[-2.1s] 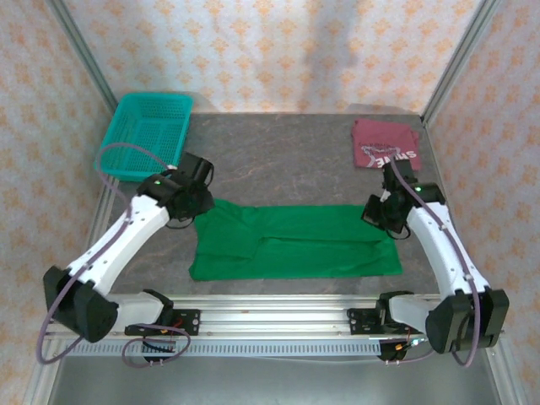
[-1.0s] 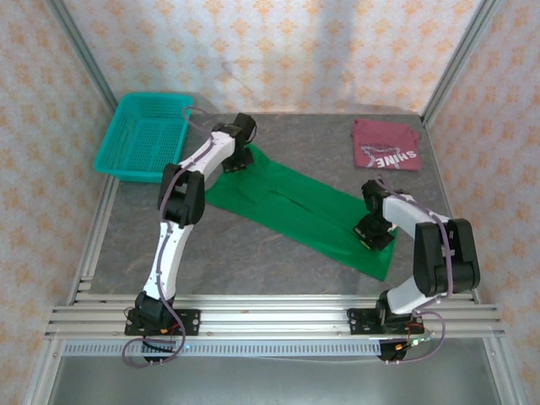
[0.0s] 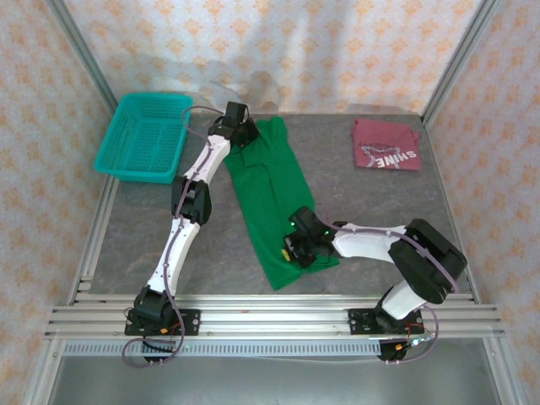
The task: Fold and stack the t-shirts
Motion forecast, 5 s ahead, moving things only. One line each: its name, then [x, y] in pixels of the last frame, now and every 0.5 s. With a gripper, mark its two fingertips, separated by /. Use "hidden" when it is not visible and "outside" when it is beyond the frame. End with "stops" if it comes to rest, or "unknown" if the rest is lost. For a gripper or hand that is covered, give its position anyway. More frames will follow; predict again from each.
green t-shirt: [274, 201] [271, 203] [268, 206] [266, 208] [266, 208] [266, 208] [266, 208] [265, 205] [262, 193] [258, 181] [258, 178]
robot's left gripper: [254, 133]/[255, 133] [252, 131]/[264, 121] [263, 100]/[283, 90] [231, 251]/[247, 249] [234, 283]/[247, 280] [239, 285]/[250, 282] [241, 288]/[248, 286] [258, 283]/[258, 283] [252, 271]/[252, 271] [238, 223]/[238, 223] [227, 205]/[227, 205]
robot's right gripper: [287, 256]/[287, 256] [266, 261]/[269, 268] [301, 230]/[317, 246] [308, 249]/[329, 253] [311, 261]/[331, 265] [313, 264]/[332, 267] [308, 268]/[323, 272] [313, 270]/[314, 270] [313, 257]/[313, 257] [300, 216]/[300, 216] [299, 190]/[299, 190]

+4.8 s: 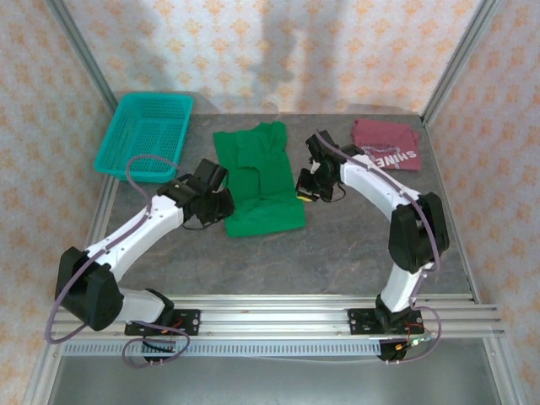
green t-shirt: [258, 179] [258, 177] [257, 174] [257, 171] [257, 171] [256, 170] [256, 170] [256, 170] [257, 177] [261, 203] [259, 203]
robot's left gripper: [228, 212]/[228, 212] [226, 198]/[226, 198] [231, 186]/[231, 186] [215, 130]/[234, 116] [210, 207]/[230, 195] [225, 220]/[238, 208] [229, 223]/[240, 212] [238, 213]/[238, 213] [229, 216]/[229, 216] [223, 247]/[223, 247] [222, 241]/[222, 241]
robot's right gripper: [301, 197]/[301, 197] [295, 182]/[295, 182] [291, 175]/[291, 175] [284, 125]/[297, 138] [300, 184]/[316, 196] [294, 198]/[306, 209] [295, 199]/[304, 208] [296, 200]/[296, 200] [299, 207]/[299, 207] [302, 244]/[302, 244] [300, 234]/[300, 234]

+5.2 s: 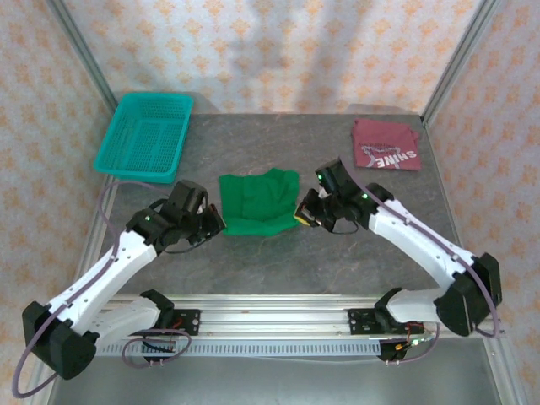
green t-shirt: [259, 203] [260, 202] [260, 200] [259, 197] [259, 197] [259, 197] [259, 197] [260, 197] [269, 191] [305, 174] [350, 154]
robot's left gripper: [222, 226]/[222, 226] [221, 199]/[221, 199] [221, 188]/[221, 188] [215, 146]/[228, 135] [172, 135]/[201, 123] [156, 185]/[187, 176] [140, 199]/[173, 190] [134, 199]/[168, 188] [130, 198]/[165, 187] [137, 195]/[171, 185] [152, 181]/[185, 173]
robot's right gripper: [298, 217]/[298, 217] [298, 187]/[298, 187] [296, 180]/[296, 180] [292, 136]/[305, 147] [307, 158]/[332, 169] [291, 173]/[314, 178] [278, 174]/[301, 175] [277, 176]/[296, 175] [283, 176]/[284, 176] [325, 135]/[326, 135] [343, 116]/[344, 116]

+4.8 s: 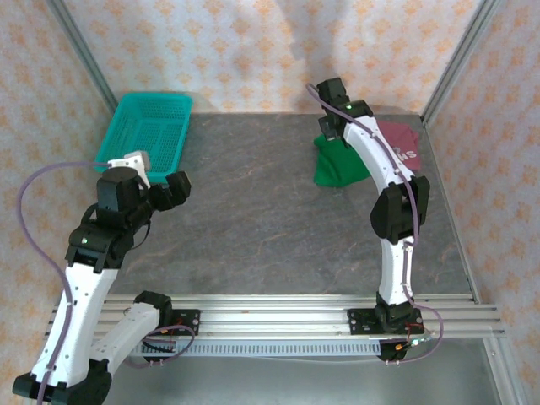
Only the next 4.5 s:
green t-shirt: [347, 157] [355, 149] [364, 140] [377, 139] [382, 144] [385, 146] stops
robot's left gripper: [148, 185]/[181, 176] [153, 181]/[186, 174] [153, 183]/[186, 175] [152, 183]/[186, 176] [145, 191]/[181, 187] [136, 200]/[174, 195] [136, 202]/[174, 198] [144, 204]/[180, 199] [141, 212]/[174, 203] [143, 203]/[172, 193]
robot's right gripper: [340, 126]/[341, 126] [352, 106]/[352, 105] [368, 104]/[369, 104] [386, 104]/[387, 103] [399, 114]/[399, 114] [406, 116]/[406, 116] [406, 115]/[413, 116] [395, 111]/[422, 118] [363, 191]/[392, 202] [374, 196]/[403, 207]

